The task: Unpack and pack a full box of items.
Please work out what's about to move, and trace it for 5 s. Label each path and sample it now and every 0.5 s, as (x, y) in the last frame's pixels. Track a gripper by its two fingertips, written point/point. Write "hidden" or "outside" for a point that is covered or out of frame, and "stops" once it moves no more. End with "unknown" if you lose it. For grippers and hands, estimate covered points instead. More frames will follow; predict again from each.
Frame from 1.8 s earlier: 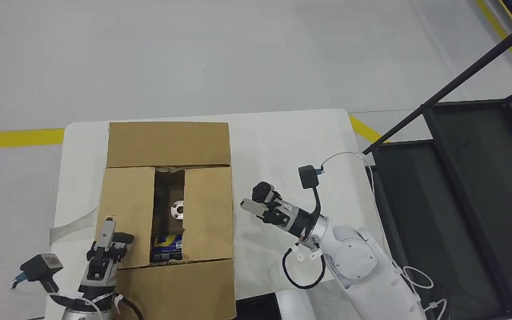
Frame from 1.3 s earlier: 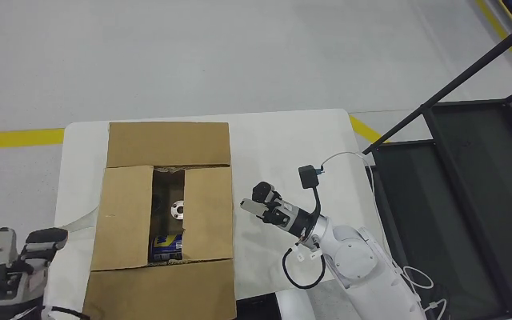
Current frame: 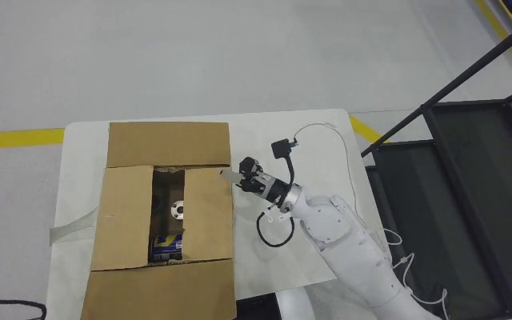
brown cardboard box: (163, 224) (163, 224) (163, 224) (163, 223) (163, 226) (163, 232) (162, 237) stops
robot's right gripper: (222, 173)/(240, 163) (218, 138)/(234, 137) (213, 129)/(230, 133) (211, 132)/(226, 132) (216, 138)/(228, 130) (207, 163)/(220, 146) (201, 177)/(213, 163) (204, 203)/(220, 185) (188, 210)/(198, 199) (186, 204)/(195, 195) (192, 197)/(199, 191)

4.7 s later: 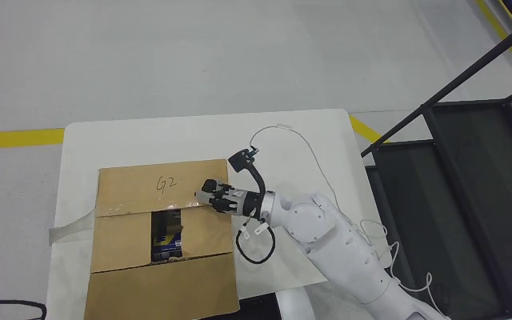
brown cardboard box: (162, 240) (162, 240) (162, 240) (162, 240) (162, 240) (161, 238) (160, 235) (158, 231) (158, 220) (159, 213) (161, 212)
blue and yellow spray can: (167, 246) (167, 246) (167, 246) (167, 246) (167, 246) (167, 241) (166, 233) (166, 230) (167, 242) hidden hidden
robot's right gripper: (191, 195)/(200, 190) (187, 227)/(192, 218) (207, 262)/(208, 256) (240, 278)/(244, 264) (223, 312)/(225, 294) (219, 296)/(219, 279) (217, 283)/(215, 263) (229, 297)/(225, 272) (228, 298)/(221, 269) (209, 255)/(207, 234) (187, 215)/(193, 206)

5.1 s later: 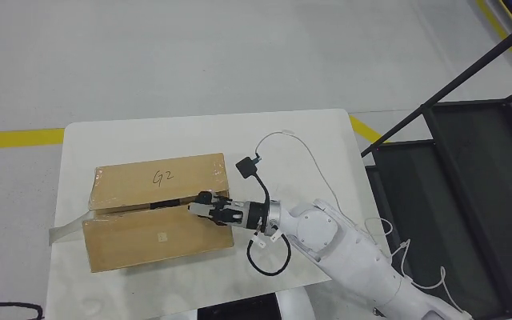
clear packing tape strip: (69, 229) (69, 229) (69, 229) (69, 229) (69, 229) (69, 229) (69, 229) (69, 229) (68, 228) (62, 226) (55, 225)
robot's left gripper: outside outside (4, 268)/outside (5, 266)/outside (8, 261)/outside (58, 253)/(14, 231) (84, 250)/(31, 230) (87, 236)/(33, 215) (69, 224)/(45, 214) (49, 225)/(38, 221) (23, 231)/(10, 228)
robot's right gripper: (187, 208)/(194, 202) (185, 190)/(195, 190) (184, 186)/(208, 192) (177, 183)/(202, 193) (165, 190)/(192, 198) stops

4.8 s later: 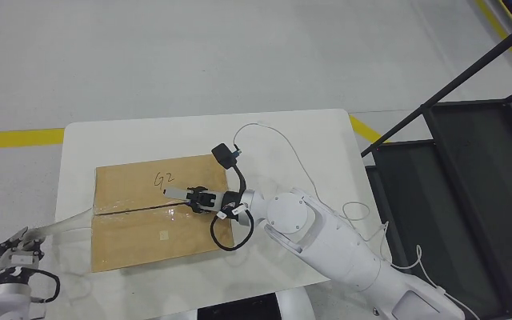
clear packing tape strip: (58, 226) (52, 225) (47, 224) (42, 220) (38, 214) (56, 196) (89, 187) (113, 187) (119, 188) (123, 191) (131, 197)
robot's left gripper: (35, 229)/(21, 226) (20, 232)/(9, 230) (11, 231)/(11, 231) outside outside outside (85, 170)/(85, 169) (113, 167)/(112, 167) (126, 169)/(126, 169) (133, 173)/(133, 173) (151, 178)/(150, 177)
robot's right gripper: (165, 190)/(192, 198) (165, 190)/(192, 198) (165, 190)/(192, 198) (165, 190)/(192, 198) (165, 190)/(192, 198) (165, 190)/(192, 198) (165, 190)/(192, 198) (165, 190)/(192, 198) (165, 190)/(192, 198) (176, 181)/(206, 187) (186, 190)/(214, 196)

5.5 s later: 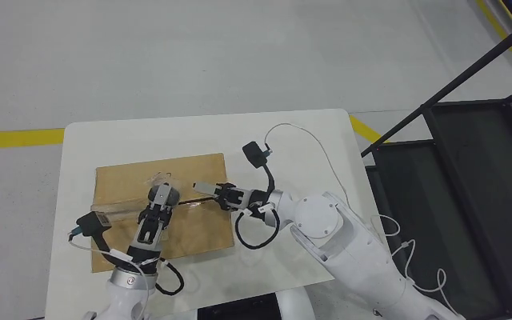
clear packing tape strip: (138, 202) (147, 204) (156, 205) stops
robot's left gripper: (169, 185)/(168, 182) (183, 196)/(186, 191) (138, 197)/(118, 196) (54, 198)/(19, 188) (99, 182)/(86, 170) (110, 189)/(101, 177) (119, 195)/(113, 182) (137, 200)/(135, 187) (132, 198)/(120, 185) (50, 212)/outside (13, 242)/outside
robot's right gripper: (194, 184)/(221, 196) (201, 178)/(226, 193) (200, 179)/(224, 194) (199, 180)/(225, 195) (198, 185)/(214, 193) (204, 183)/(216, 190) (214, 177)/(224, 184) (228, 166)/(237, 170) (191, 189)/(208, 187) (129, 203)/(179, 193) (66, 217)/(137, 204)

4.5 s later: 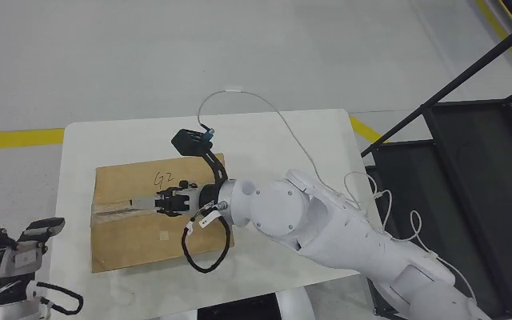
robot's left gripper: (50, 212)/outside (13, 242)/outside stops
robot's right gripper: (129, 203)/(179, 193) (66, 217)/(137, 204) (27, 229)/(109, 214) (25, 221)/(105, 214) (29, 220)/(109, 216) (65, 207)/(135, 210) (111, 192)/(170, 203) (163, 175)/(212, 189) (167, 184)/(217, 194) (96, 201)/(161, 197) (52, 211)/(126, 202)

